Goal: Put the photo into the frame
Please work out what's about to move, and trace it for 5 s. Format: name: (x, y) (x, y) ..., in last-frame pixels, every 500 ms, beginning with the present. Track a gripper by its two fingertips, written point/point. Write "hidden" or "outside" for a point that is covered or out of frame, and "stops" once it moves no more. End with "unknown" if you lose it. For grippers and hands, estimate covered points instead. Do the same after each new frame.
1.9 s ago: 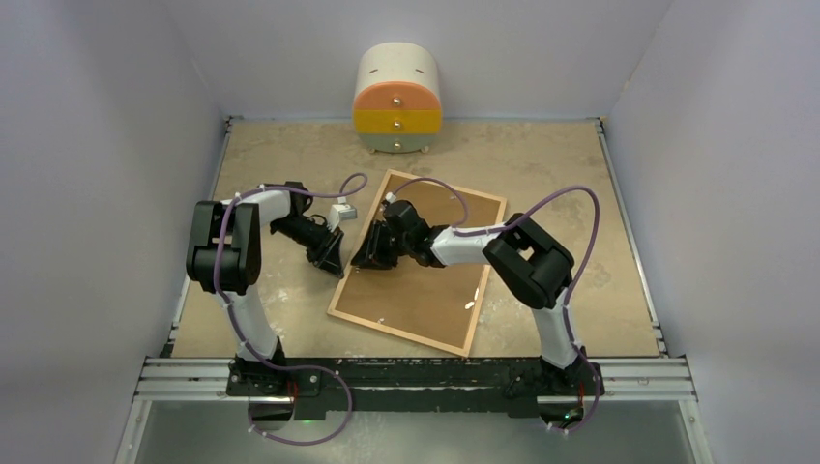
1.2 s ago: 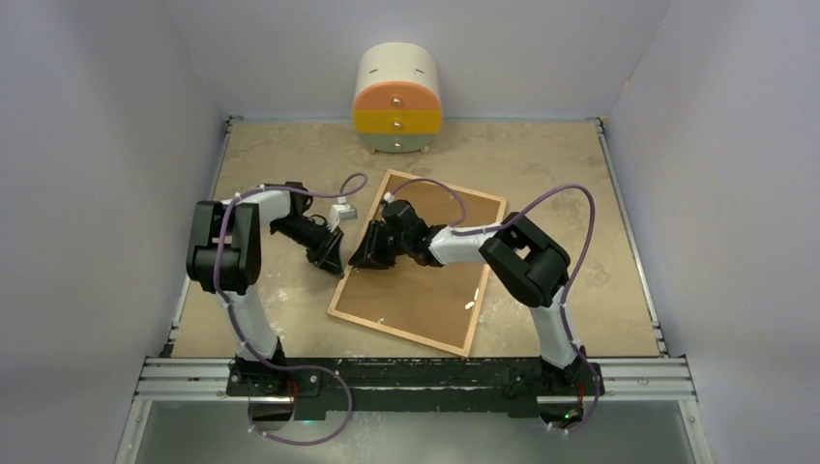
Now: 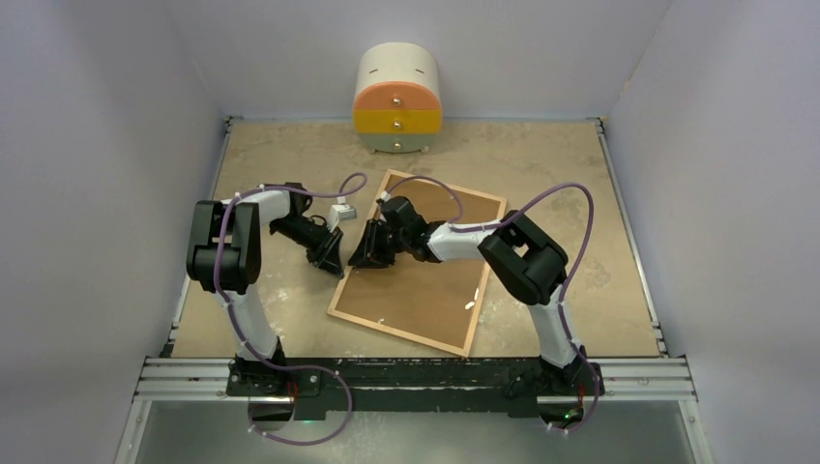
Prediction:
robot's left gripper: (343, 273)/(344, 275) (343, 273)/(344, 275) (342, 275)/(343, 277) (342, 235)/(347, 242) (357, 235)/(361, 239) (359, 238)/(362, 240) (359, 238)/(361, 240) (359, 238)/(361, 240) (357, 242)/(359, 245) (338, 260)/(341, 265) (351, 285)/(353, 293)
robot's right gripper: (350, 264)/(357, 266) (349, 265)/(356, 267) (349, 265)/(356, 267) (379, 226)/(392, 232) (375, 214)/(385, 219) (374, 207)/(382, 211) (373, 207)/(380, 211) (372, 206)/(379, 210) (378, 203)/(393, 212) (475, 196)/(497, 218) (459, 202)/(484, 219)

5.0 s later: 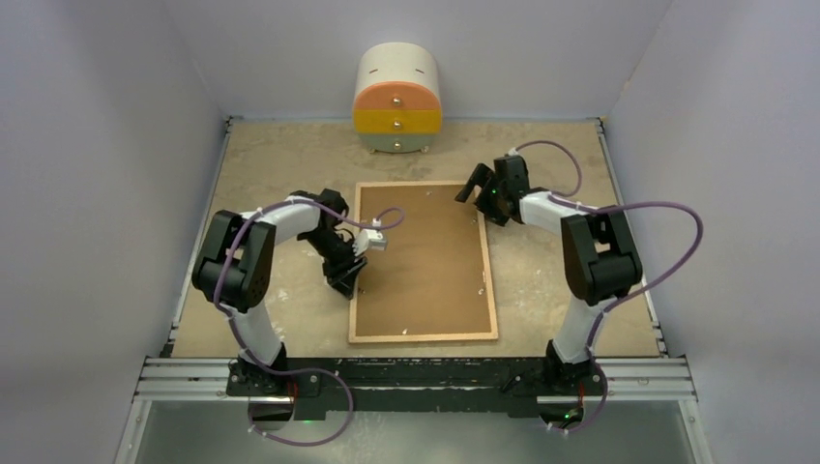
wooden picture frame with photo: (420, 259) (409, 258) (397, 256) (386, 255) (386, 255) (404, 257) (410, 264) stops
robot's left gripper: (352, 289)/(353, 297) (355, 312)/(356, 320) (366, 313)/(366, 324) (313, 204)/(319, 216) (286, 220)/(293, 226) (309, 253)/(313, 263) (316, 264)/(319, 269) (324, 267)/(325, 269) stops
robot's right gripper: (455, 200)/(480, 216) (407, 180)/(434, 191) (372, 183)/(399, 188) (436, 216)/(467, 226) (457, 273)/(486, 287) (469, 233)/(493, 252) (435, 207)/(462, 219) (347, 234)/(368, 237) (328, 240)/(347, 242) (323, 246)/(341, 249) (322, 247)/(340, 250)

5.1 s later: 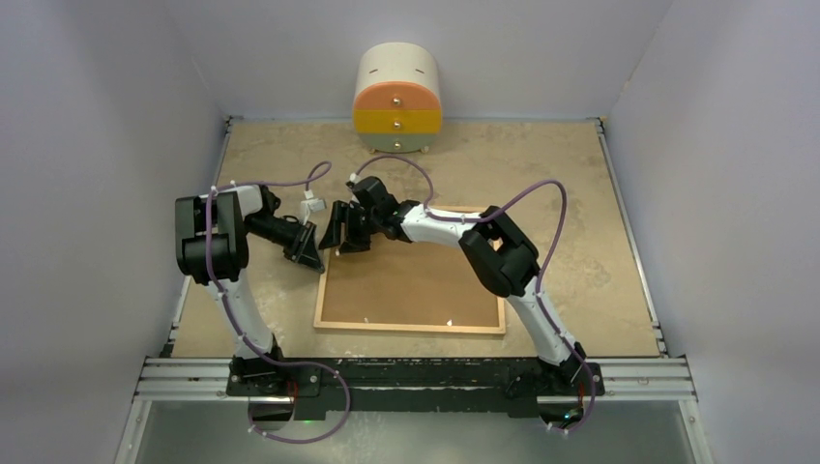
robot's left gripper: (323, 267)/(325, 268) (323, 267)/(325, 268) (323, 267)/(325, 268) (323, 268)/(325, 268) (323, 268)/(324, 269) (323, 268)/(324, 269) (323, 268)/(324, 269) (314, 253)/(317, 259) (281, 225)/(296, 250) (269, 222)/(292, 245) (276, 214)/(297, 243)
robot's right gripper: (321, 247)/(339, 251) (319, 247)/(336, 253) (318, 246)/(335, 253) (318, 243)/(333, 252) (322, 247)/(337, 255) (318, 243)/(332, 252) (316, 243)/(329, 251) (352, 264)/(378, 250) (391, 322)/(403, 288) (399, 326)/(405, 298) (395, 313)/(395, 313)

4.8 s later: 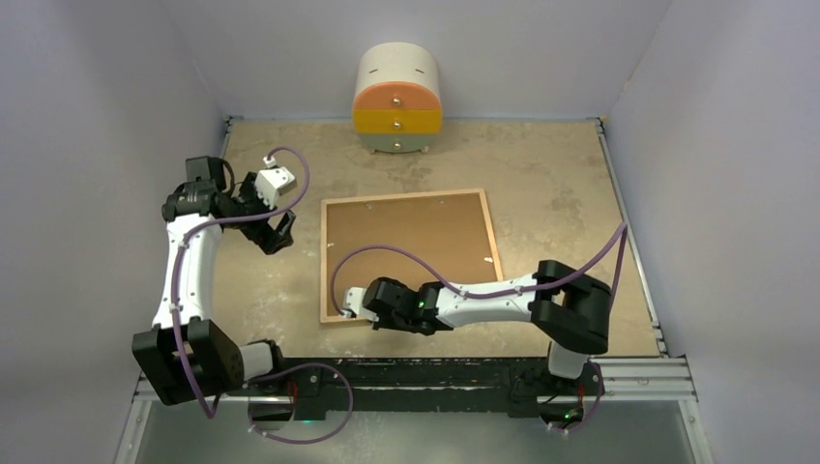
wooden picture frame with photo: (409, 253) (404, 247) (400, 242) (401, 234) (404, 228) (404, 227) (402, 226) (394, 224) (384, 221) (426, 225) (418, 237)
robot's left gripper: (269, 214)/(292, 240) (295, 222)/(303, 263) (320, 215)/(315, 259) (345, 208)/(335, 231) (345, 208)/(341, 217) (345, 206)/(341, 215) (345, 206)/(341, 215) (341, 175)/(339, 218) (290, 123)/(318, 163) (296, 148)/(322, 181) (283, 178)/(310, 206)
robot's right gripper: (398, 313)/(399, 309) (375, 299)/(376, 299) (360, 245)/(360, 244) (349, 233)/(350, 233) (350, 222)/(366, 209) (387, 248)/(406, 214) (397, 260)/(411, 233) (388, 232)/(394, 224) (393, 201)/(400, 197) (456, 215)/(463, 215) (458, 254)/(464, 255)

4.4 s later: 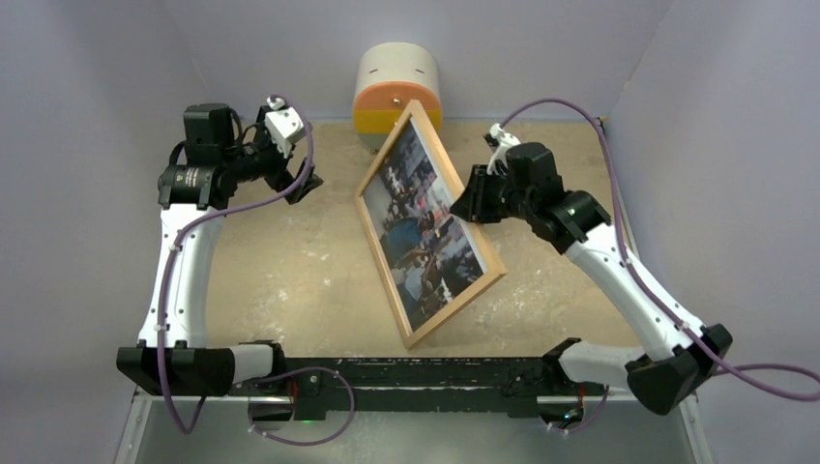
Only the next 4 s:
wooden picture frame with photo: (427, 223) (419, 236) (412, 248) (405, 261) stops
robot's left gripper: (296, 145)/(322, 179) (283, 175)/(311, 203) (280, 191)/(308, 215) (281, 202)/(308, 224) (278, 220)/(307, 237) (283, 234)/(315, 243) (285, 214)/(318, 228) (294, 214)/(328, 225) (288, 211)/(323, 221)
robot's right gripper: (452, 210)/(459, 210) (458, 250)/(464, 252) (461, 266)/(471, 270) (459, 259)/(475, 271) (481, 229)/(509, 247) (527, 214)/(562, 229) (540, 213)/(573, 228) (533, 207)/(568, 219) (523, 214)/(557, 218)

